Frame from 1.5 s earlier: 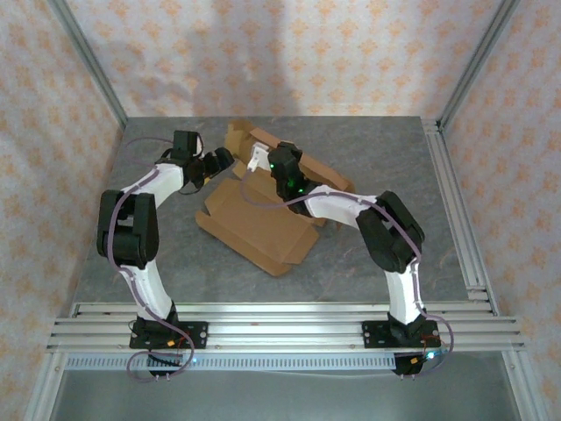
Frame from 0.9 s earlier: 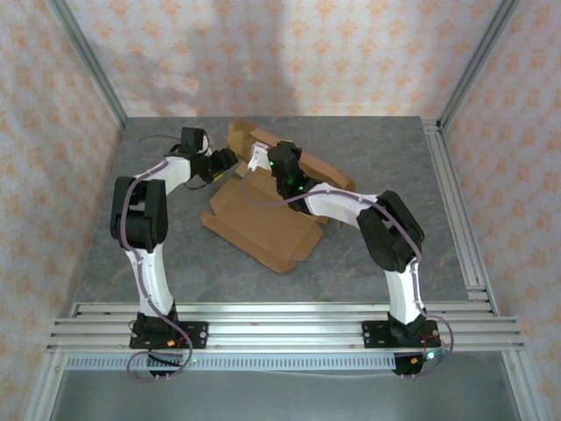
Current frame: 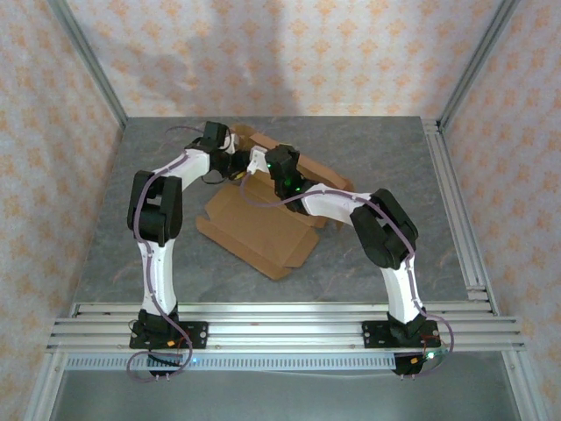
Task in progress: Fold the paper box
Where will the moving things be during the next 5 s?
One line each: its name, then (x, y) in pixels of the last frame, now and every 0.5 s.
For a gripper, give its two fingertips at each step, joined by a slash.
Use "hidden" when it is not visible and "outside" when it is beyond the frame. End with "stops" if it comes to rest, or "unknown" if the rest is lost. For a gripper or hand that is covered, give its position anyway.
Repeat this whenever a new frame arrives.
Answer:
robot's left gripper: (246, 171)/(256, 166) (222, 175)/(240, 165) (201, 149)/(227, 144) (207, 134)/(229, 135) (225, 136)/(233, 137) (230, 145)/(230, 145) (230, 154)/(230, 154) (233, 159)/(233, 159) (233, 160)/(233, 160) (234, 164)/(235, 164) (230, 168)/(236, 168)

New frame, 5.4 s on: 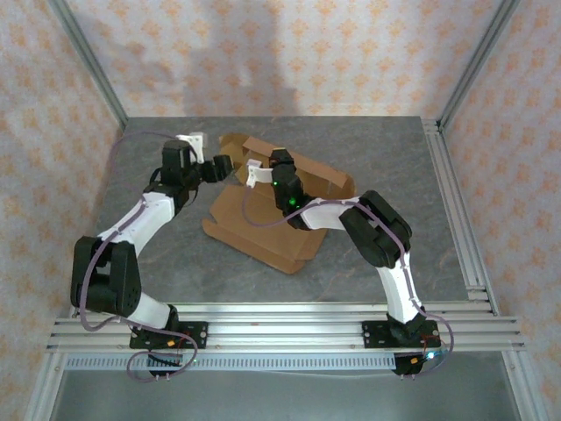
brown cardboard box: (278, 202) (279, 203) (280, 204) (281, 205) (281, 205) (281, 205) (281, 204) (282, 201) (285, 199) (288, 197) (285, 206)
robot's left gripper: (207, 162)/(228, 160) (184, 134)/(204, 130) (212, 144)/(228, 146) (219, 158)/(234, 162) (226, 164)/(241, 169) (236, 161)/(247, 166) (243, 164)/(250, 167) (249, 161)/(252, 163) (252, 160)/(252, 160) (252, 160)/(252, 161) (250, 166)/(250, 166)
robot's right gripper: (278, 150)/(278, 149) (280, 152)/(280, 151) (281, 151)/(281, 150) (282, 151)/(282, 151) (282, 151)/(282, 151) (280, 152)/(280, 151) (280, 151)/(280, 151) (281, 151)/(281, 150) (281, 153)/(282, 149) (267, 167)/(283, 142) (271, 129)/(297, 124)

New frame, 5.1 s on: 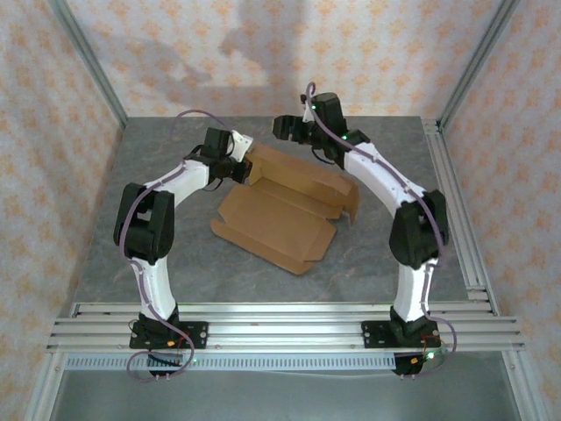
brown cardboard box: (285, 208) (283, 211) (288, 213) (286, 216) (284, 217) (283, 218) (284, 219) (286, 220) (290, 226) (288, 225) (283, 221)
robot's left gripper: (250, 168)/(250, 168) (252, 170)/(252, 170) (252, 175)/(254, 176) (251, 169)/(260, 172) (252, 169)/(261, 171) (248, 180)/(258, 182) (249, 180)/(254, 180) (253, 182)/(253, 182) (255, 186)/(255, 186) (250, 183)/(250, 183) (248, 180)/(248, 180)
robot's right gripper: (275, 126)/(297, 128) (267, 148)/(285, 154) (264, 154)/(279, 159) (263, 159)/(276, 165) (262, 159)/(275, 165) (262, 160)/(274, 167) (262, 160)/(274, 167) (266, 161)/(278, 168) (281, 156)/(293, 164) (267, 175)/(280, 179) (267, 168)/(281, 172)

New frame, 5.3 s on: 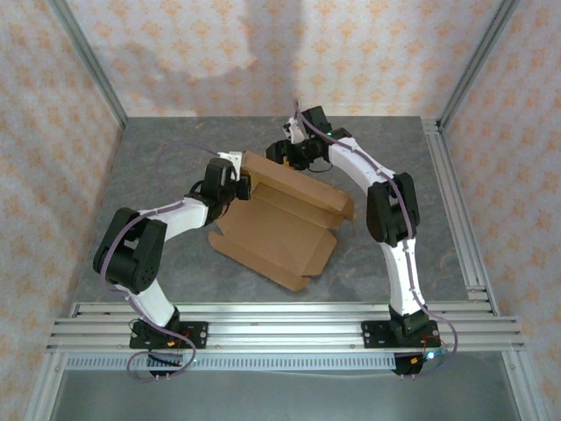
brown cardboard box: (280, 219) (275, 221) (278, 221) (282, 221) (288, 216) (284, 222) (280, 225) (277, 228) (274, 230) (284, 226) (288, 228)
robot's left gripper: (247, 178)/(248, 178) (245, 180)/(245, 180) (246, 183)/(246, 183) (246, 184)/(246, 184) (247, 183)/(247, 183) (243, 188)/(244, 188) (238, 188)/(247, 189) (243, 187)/(250, 188) (250, 185)/(254, 186) (255, 187)/(255, 187) (247, 194)/(248, 194)
robot's right gripper: (265, 162)/(279, 165) (261, 169)/(275, 170) (263, 171)/(277, 172) (274, 163)/(290, 166) (292, 139)/(310, 144) (254, 166)/(270, 165) (256, 169)/(270, 169) (259, 170)/(271, 172) (258, 175)/(269, 177) (260, 171)/(274, 174) (254, 169)/(268, 173)

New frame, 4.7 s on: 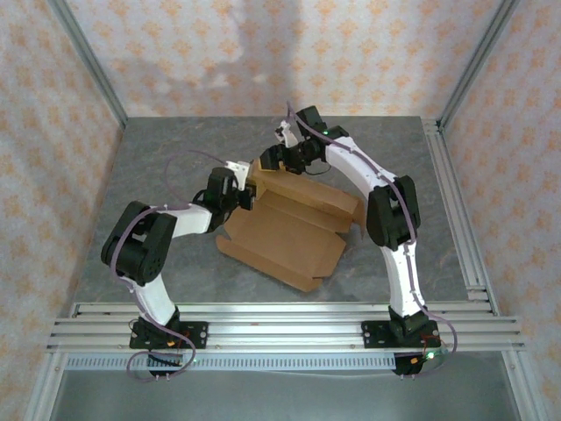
brown cardboard box: (289, 225) (288, 230) (289, 231) (285, 223) (279, 211) (276, 200) (275, 184) (274, 172) (274, 171) (274, 171) (274, 176)
robot's left gripper: (255, 187)/(255, 187) (247, 195)/(247, 195) (242, 194)/(252, 195) (252, 190)/(252, 190) (245, 188)/(245, 188) (222, 179)/(223, 178) (224, 168)/(225, 168) (226, 167)/(227, 167) (226, 167)/(227, 166) (227, 168)/(227, 167) (226, 171)/(226, 171)
robot's right gripper: (260, 169)/(274, 172) (253, 171)/(267, 174) (252, 175)/(264, 179) (253, 176)/(266, 180) (261, 163)/(280, 169) (327, 119)/(346, 131) (330, 128)/(343, 142) (328, 122)/(337, 137) (318, 125)/(326, 139) (304, 131)/(311, 142) (307, 142)/(308, 144)

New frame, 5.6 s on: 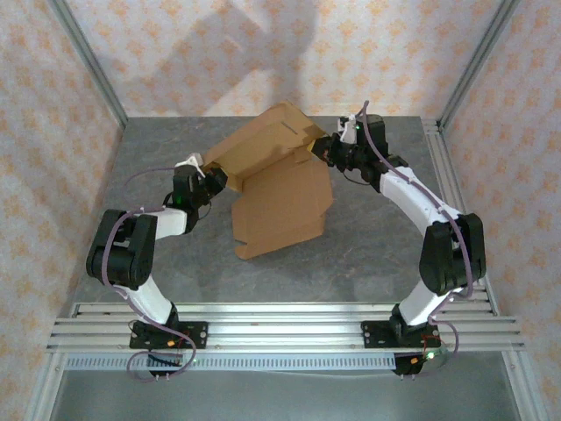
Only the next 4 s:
brown cardboard box: (273, 181) (271, 187) (270, 194) (269, 197) (267, 198) (267, 196) (270, 195) (274, 198) (275, 198)
robot's left gripper: (224, 173)/(225, 172) (219, 175)/(220, 174) (217, 180)/(218, 180) (212, 178)/(213, 177) (212, 179)/(212, 178) (213, 181)/(214, 181) (220, 177)/(221, 177) (226, 181)/(227, 181) (226, 182)/(227, 181)
robot's right gripper: (309, 149)/(309, 149) (318, 134)/(336, 141) (281, 109)/(303, 109) (279, 134)/(292, 133) (279, 138)/(294, 138) (296, 129)/(320, 128) (319, 132)/(342, 127) (315, 138)/(332, 130) (284, 152)/(308, 129)

